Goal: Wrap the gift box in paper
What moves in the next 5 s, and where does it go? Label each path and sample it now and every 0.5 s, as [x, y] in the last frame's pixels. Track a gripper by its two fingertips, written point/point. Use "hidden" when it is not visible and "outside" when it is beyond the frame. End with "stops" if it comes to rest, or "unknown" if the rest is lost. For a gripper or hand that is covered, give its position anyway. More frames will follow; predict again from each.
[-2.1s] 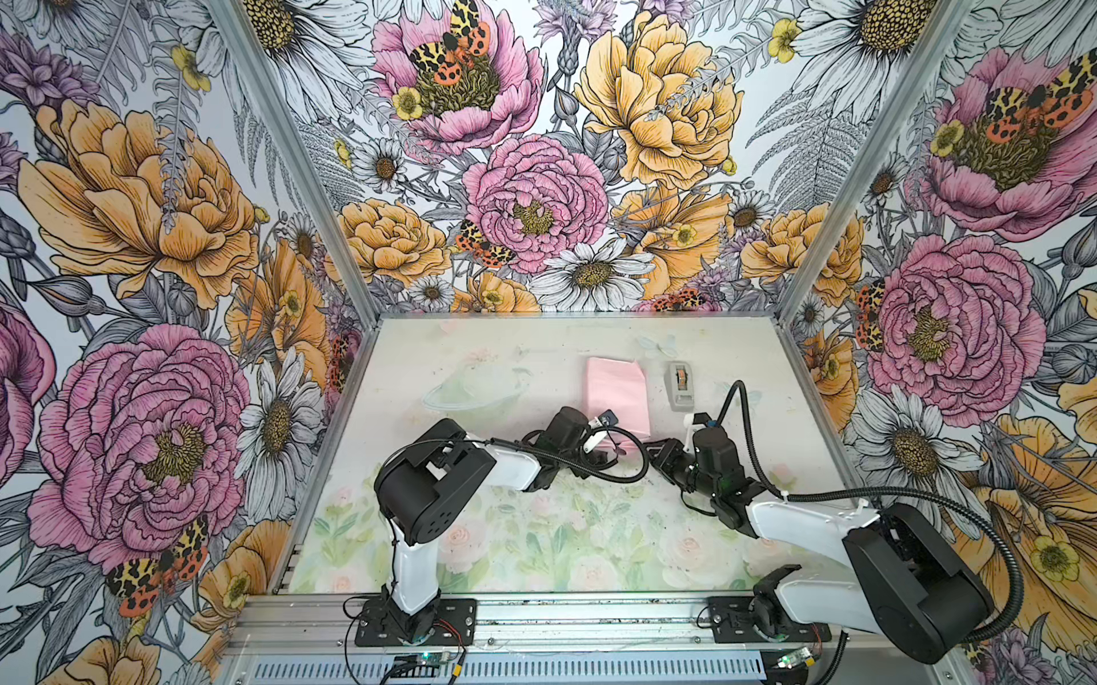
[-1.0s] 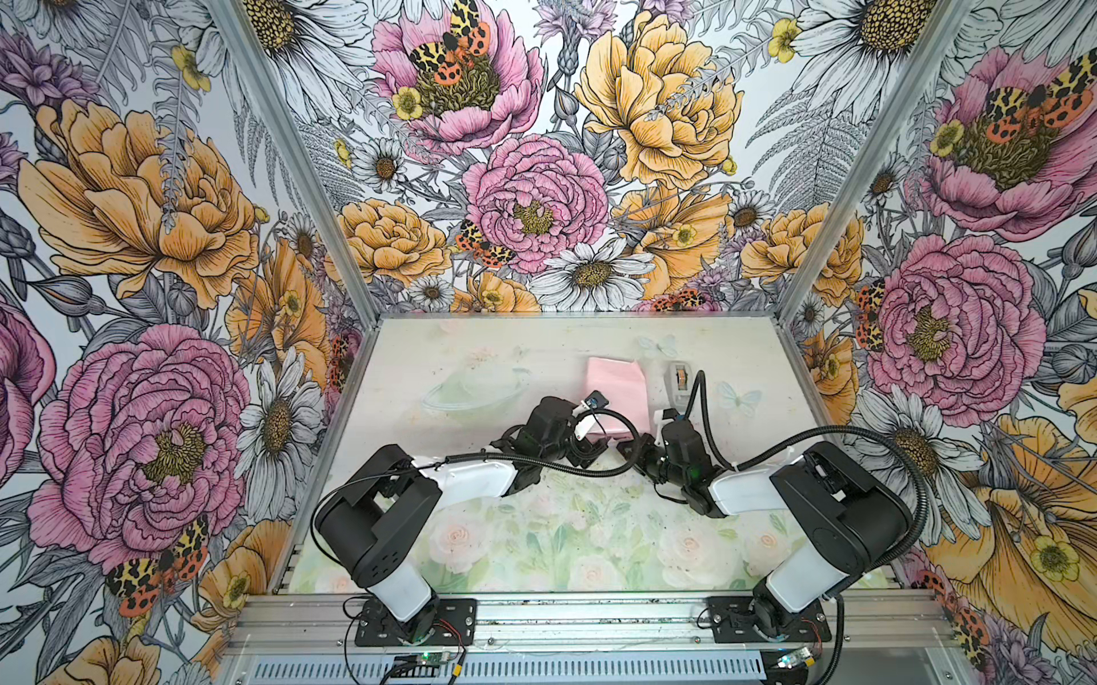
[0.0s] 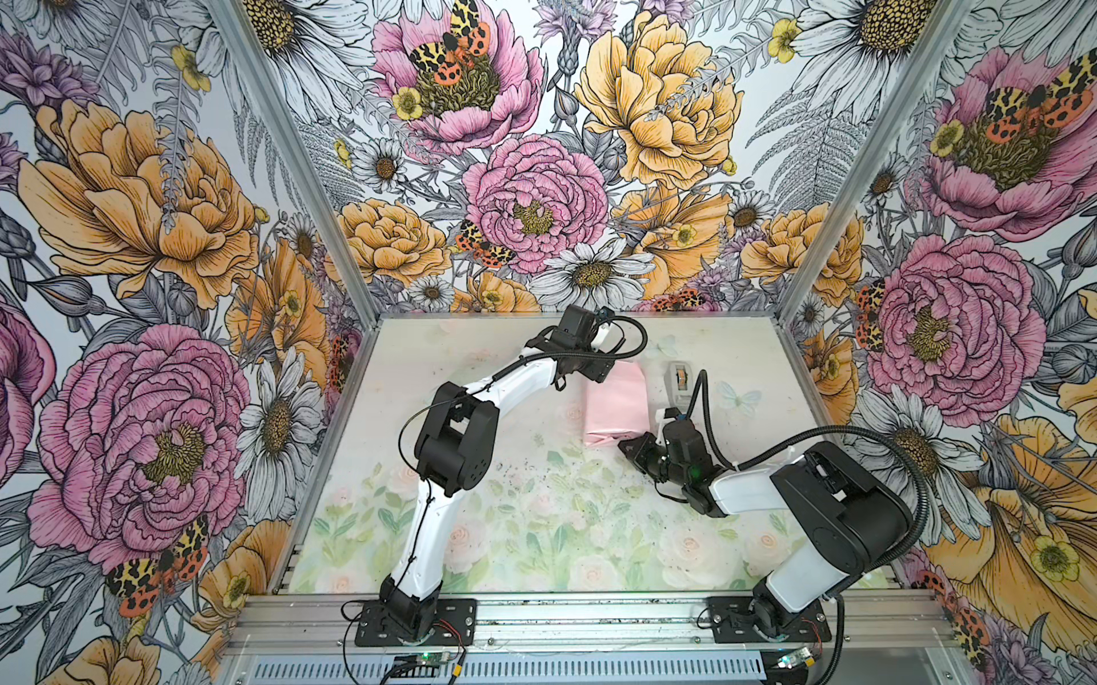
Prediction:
gift box in pink paper: [615, 402] [615, 402] [614, 409] [602, 418] [591, 428] [584, 430] [584, 430] [584, 430] [583, 428] stops
robot's left gripper: [587, 348]/[612, 364] [587, 342]/[611, 358] [583, 354]/[605, 372] [565, 366]/[589, 385] [551, 378]/[576, 398] [538, 376]/[570, 400] [568, 420]/[588, 462] [592, 439]/[606, 484] [583, 434]/[600, 471] [577, 430]/[596, 460] [577, 431]/[596, 460]
robot's right gripper: [621, 443]/[621, 444] [622, 443]/[622, 443] [622, 443]/[623, 443] [622, 446]/[622, 446] [615, 457]/[615, 457] [609, 462]/[609, 462] [608, 460]/[608, 460] [608, 460]/[608, 460] [608, 460]/[608, 460] [616, 463]/[617, 464] [613, 446]/[614, 446]

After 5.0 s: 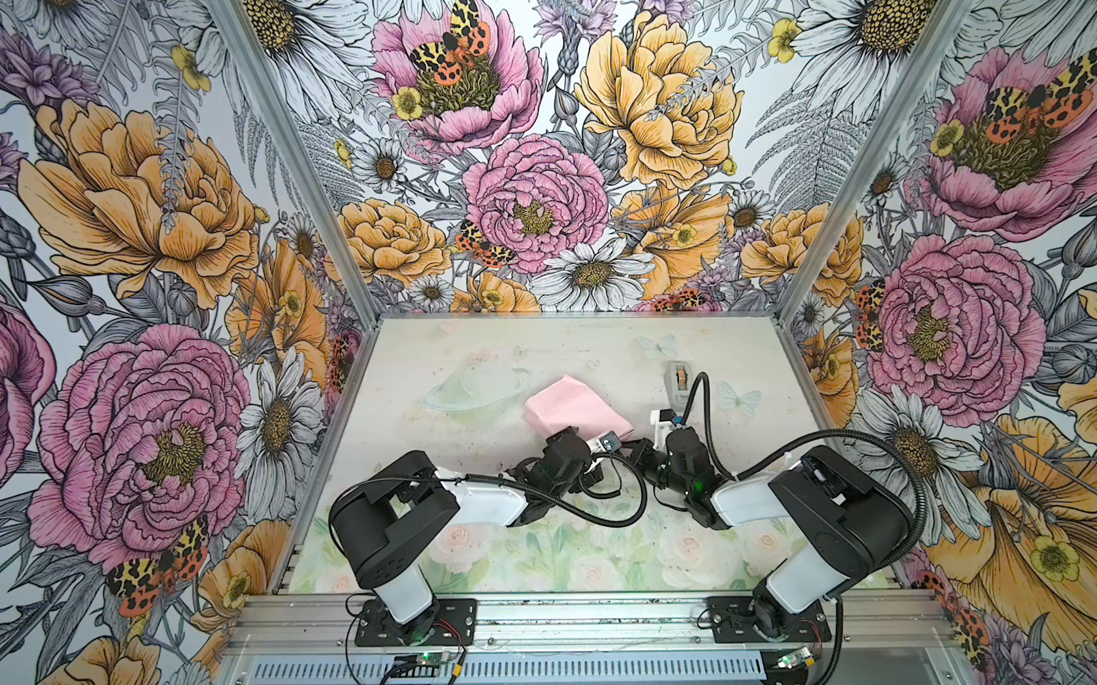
robot's right gripper: [613, 446]/[614, 446] [612, 444]/[612, 444] [612, 444]/[612, 444] [612, 444]/[612, 444] [637, 439]/[640, 440] [691, 394]/[697, 397] [686, 387]/[693, 391] [680, 388]/[686, 391] stops

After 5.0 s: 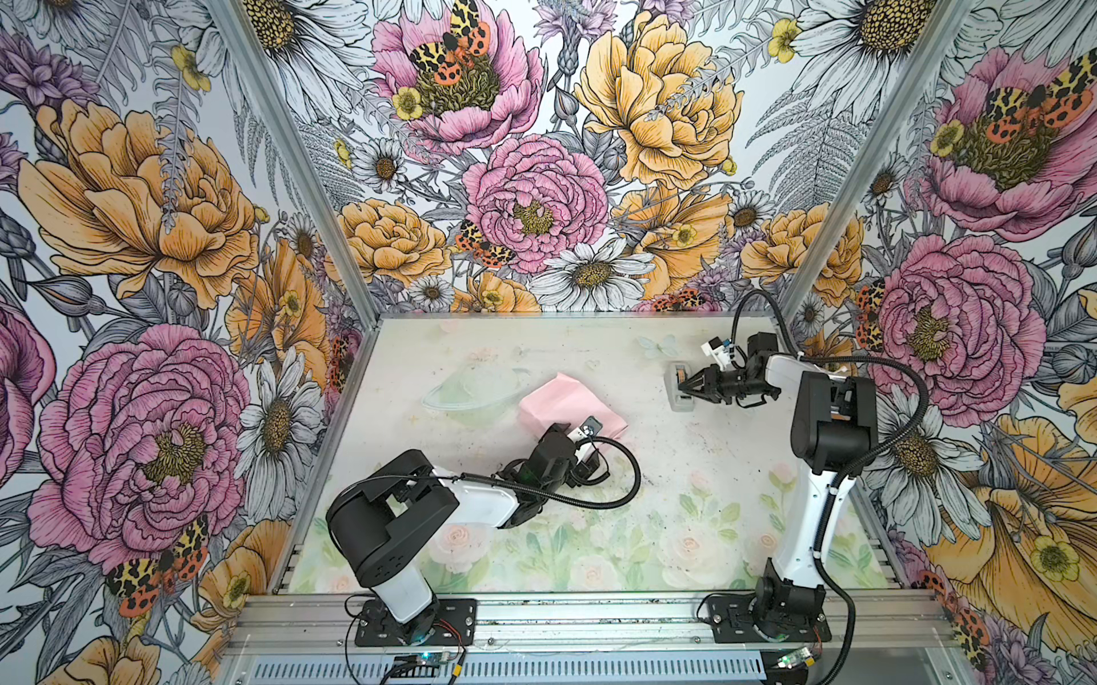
robot's right gripper: [680, 388]/[683, 390] [679, 388]/[682, 390] [679, 389]/[681, 390] [679, 389]/[680, 389] [682, 387]/[682, 387] [685, 406]/[686, 406] [685, 416]/[685, 416] [691, 421]/[692, 421] [684, 413]/[684, 413] [624, 440]/[624, 440] [605, 452]/[605, 452]

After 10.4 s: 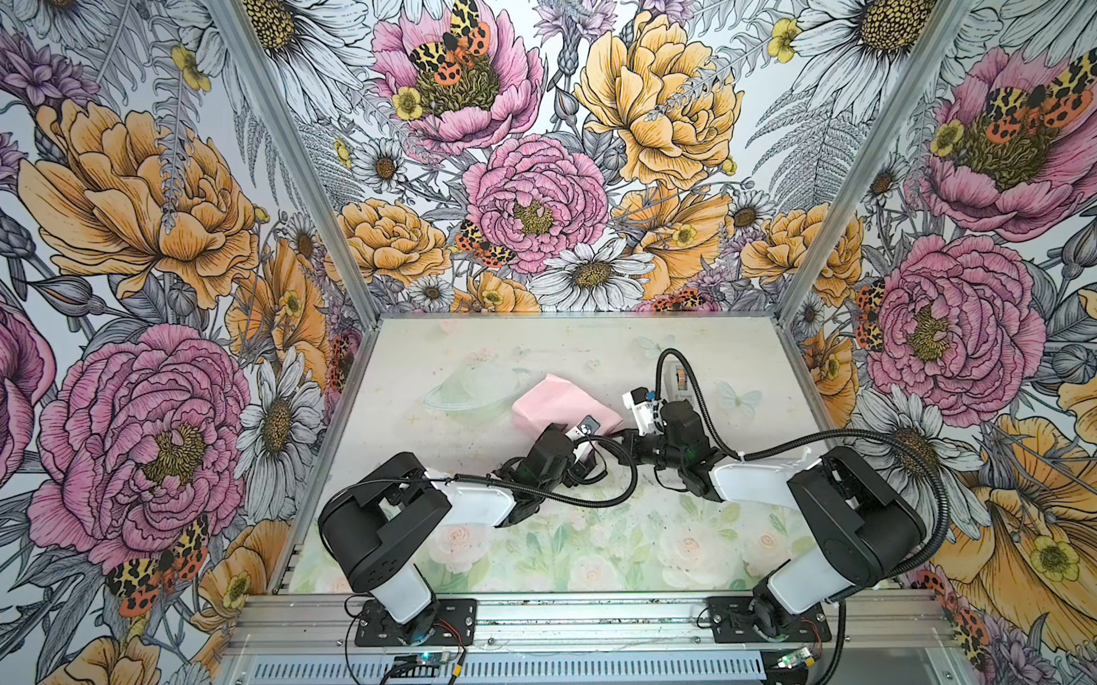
robot's left gripper: [568, 428]/[592, 451] [568, 428]/[592, 451] [567, 428]/[592, 451] [567, 428]/[592, 451] [569, 429]/[595, 454] [541, 401]/[579, 419] [501, 426]/[537, 425] [506, 438]/[535, 430] [517, 445]/[541, 436] [515, 449]/[538, 441] [528, 438]/[544, 432]
robot's right gripper: [599, 440]/[600, 440] [597, 439]/[597, 439] [594, 438]/[595, 438] [595, 432]/[595, 432] [595, 435]/[597, 435] [610, 400]/[625, 399] [598, 412]/[611, 412] [600, 447]/[615, 449] [581, 442]/[596, 445] [590, 440]/[607, 443] [579, 429]/[593, 432]

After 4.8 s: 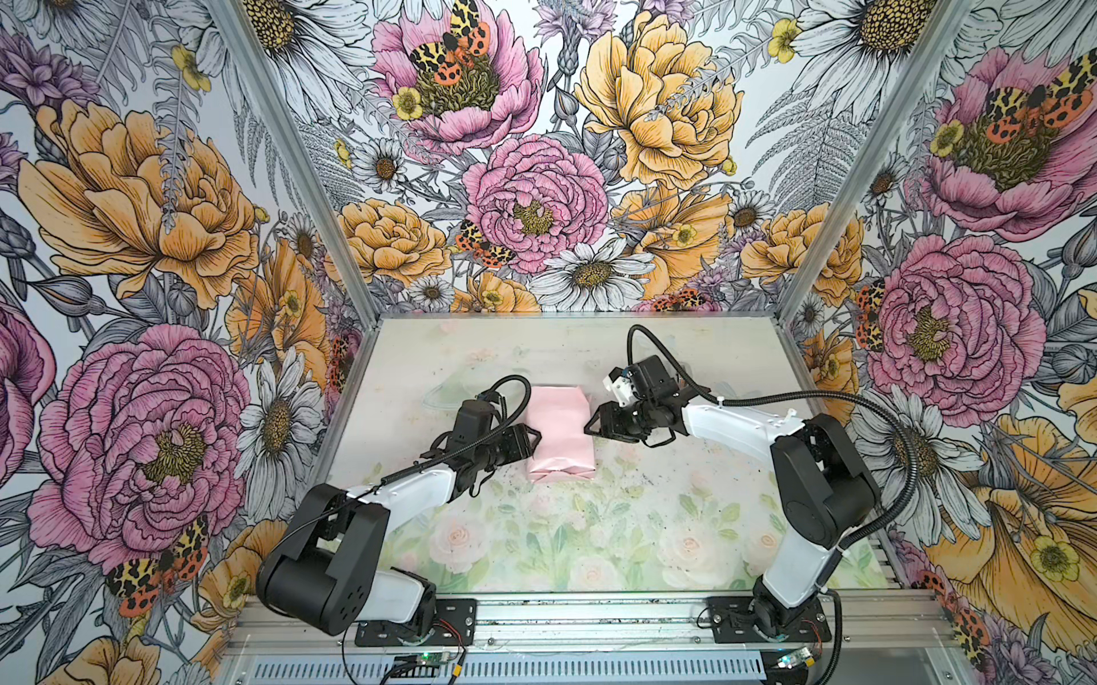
gift box in pink paper: [559, 432] [564, 428] [582, 417] [595, 422] [599, 435] [601, 444] stops
robot's left gripper: [520, 443]/[539, 436] [535, 433]/[549, 430] [556, 422]/[570, 423] [566, 427]/[581, 434] [566, 455]/[585, 468] [549, 452]/[575, 468] [554, 441]/[581, 457] [555, 448]/[580, 462] [556, 460]/[580, 477] [559, 451]/[581, 469] [564, 426]/[589, 443]
robot's right gripper: [585, 430]/[602, 434] [582, 424]/[590, 426] [605, 419]/[612, 418] [621, 427]/[626, 425] [628, 465]/[638, 460] [636, 469]/[653, 456] [624, 460]/[644, 445] [621, 466]/[639, 453] [627, 472]/[646, 456] [627, 474]/[647, 456] [624, 448]/[647, 431]

